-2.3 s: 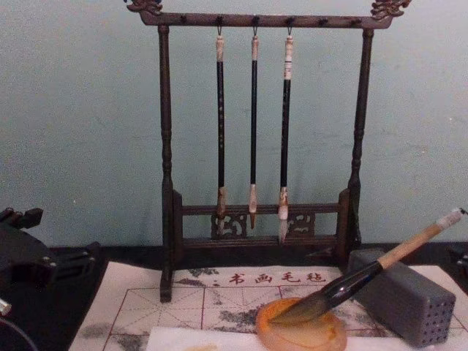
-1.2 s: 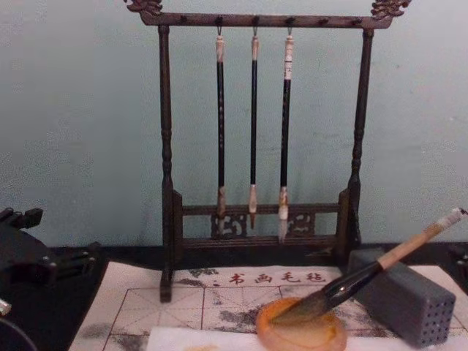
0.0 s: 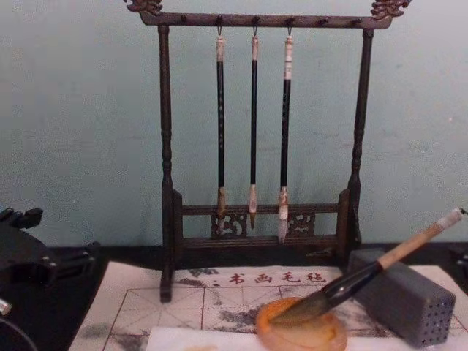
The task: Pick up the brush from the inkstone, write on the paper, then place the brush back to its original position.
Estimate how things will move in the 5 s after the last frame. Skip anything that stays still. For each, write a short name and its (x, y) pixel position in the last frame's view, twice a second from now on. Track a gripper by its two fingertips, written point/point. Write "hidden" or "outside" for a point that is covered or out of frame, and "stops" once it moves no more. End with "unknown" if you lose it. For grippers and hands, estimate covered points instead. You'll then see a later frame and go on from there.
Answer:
right gripper: (450, 256)/(467, 275) (446, 251)/(467, 272) (437, 243)/(464, 267) (415, 227)/(442, 258) (397, 219)/(422, 256) (388, 216)/(412, 256) (385, 215)/(409, 257) (382, 214)/(406, 257) (382, 216)/(405, 257) (385, 221)/(405, 255) (390, 226)/(404, 248)

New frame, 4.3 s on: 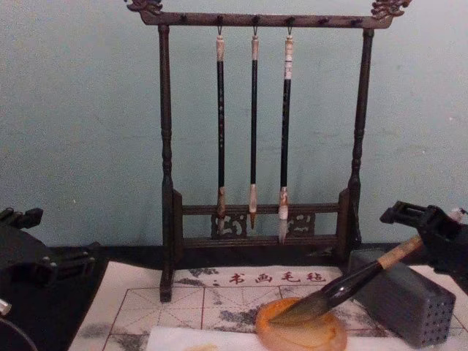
large calligraphy brush: (363, 273) (363, 272) (363, 271) (365, 257) (368, 233) (370, 210) (390, 206) (414, 207) (454, 234) (467, 250) (467, 260)
right gripper: (383, 219)/(405, 257) (388, 224)/(404, 251) (394, 229)/(404, 244) (395, 212)/(403, 223) (394, 181)/(403, 192) (393, 150)/(402, 161) (412, 137)/(422, 147) (437, 127)/(448, 137) (467, 130)/(467, 140) outside outside

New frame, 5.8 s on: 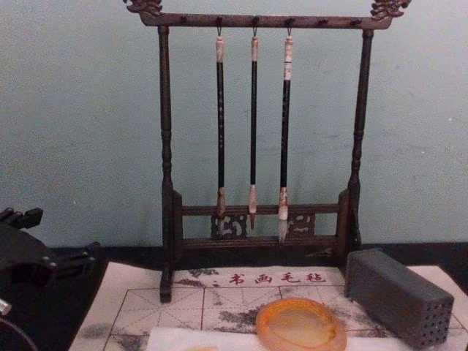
large calligraphy brush: hidden hidden hidden hidden hidden hidden hidden (466, 212) (430, 212) (398, 216) (378, 229)
right gripper: outside outside outside outside outside outside outside outside outside (422, 150)/(430, 162) (404, 175)/(413, 186)

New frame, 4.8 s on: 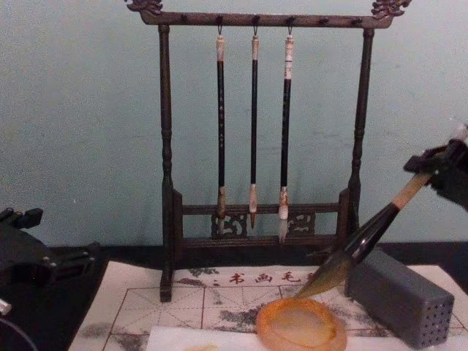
large calligraphy brush: (381, 221) (374, 241) (368, 251) (363, 260) (361, 267) (361, 268) (363, 273) (364, 274) stops
right gripper: (407, 165)/(415, 176) (400, 189)/(409, 200) (397, 202)/(406, 213) (393, 213)/(402, 223) (391, 219)/(400, 230) (391, 222)/(400, 233) (385, 215)/(404, 252) (396, 216)/(419, 251) (408, 217)/(434, 249) (410, 235)/(445, 254) (399, 279)/(448, 269)

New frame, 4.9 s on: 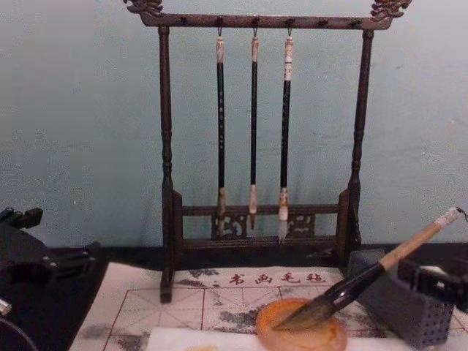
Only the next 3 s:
right gripper: (401, 270)/(448, 266) (393, 318)/(445, 282) stops

